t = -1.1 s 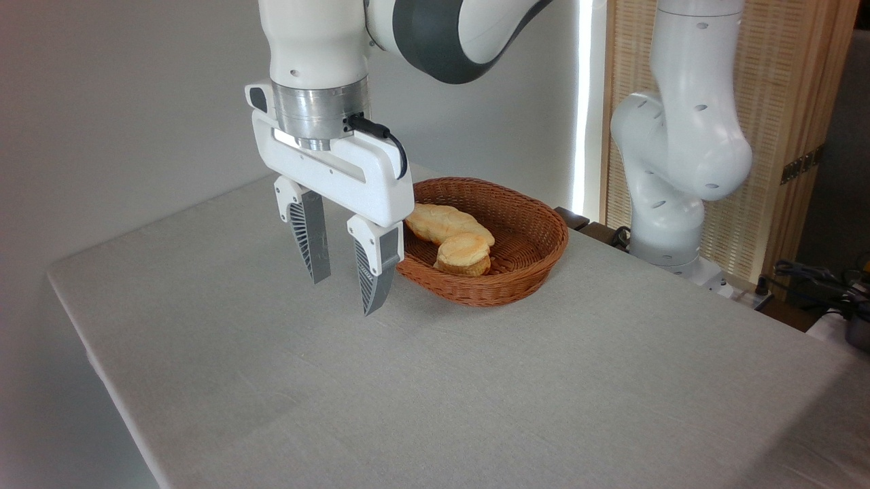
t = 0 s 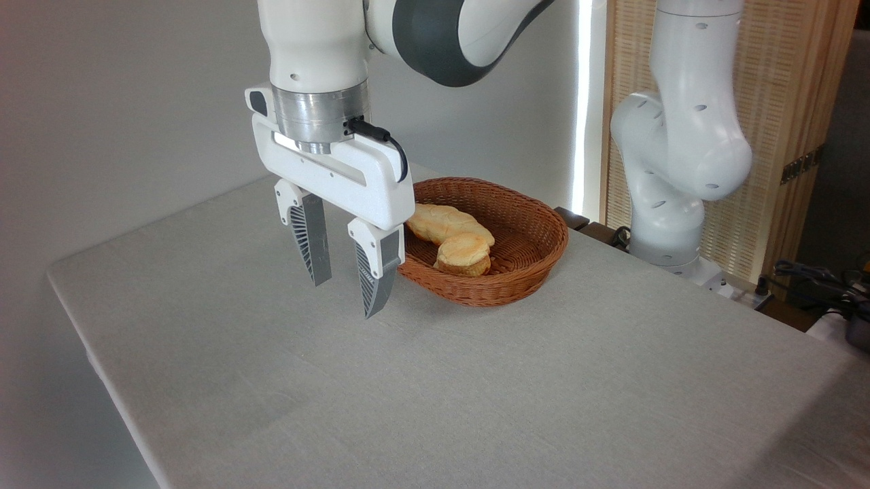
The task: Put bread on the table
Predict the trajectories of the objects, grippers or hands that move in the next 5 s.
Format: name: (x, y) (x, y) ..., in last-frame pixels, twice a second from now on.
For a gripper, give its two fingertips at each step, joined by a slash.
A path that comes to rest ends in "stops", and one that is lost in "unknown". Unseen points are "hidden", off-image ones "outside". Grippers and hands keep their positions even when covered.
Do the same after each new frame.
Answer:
round golden puff pastry: (464, 257) (464, 257) (464, 257) (464, 257) (464, 257) (464, 257) (462, 257) (462, 256) (461, 256) (435, 254) (393, 251)
robot gripper: (321, 284)/(370, 318) (320, 284)/(367, 319) (319, 283)/(364, 318) (377, 252)/(418, 282) (434, 221)/(472, 246) (450, 228)/(473, 255) (453, 243)/(473, 270) (454, 247)/(471, 269) (456, 250)/(469, 268) (430, 248)/(442, 264) (385, 244)/(400, 259)

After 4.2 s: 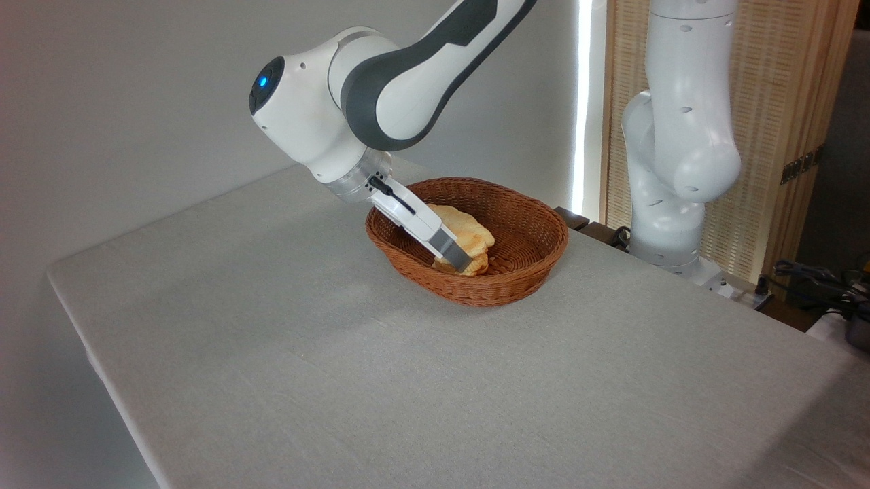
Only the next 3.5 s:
round golden puff pastry: (461, 255) (419, 253) (376, 251) (334, 254) (332, 283) (318, 296) (314, 305) (315, 307)
robot gripper: (457, 251)/(468, 268) (412, 246)/(425, 262) (367, 242)/(383, 257) (324, 243)/(341, 259) (321, 273)/(340, 289) (310, 265)/(338, 292) (297, 265)/(332, 298) (297, 282)/(339, 315)

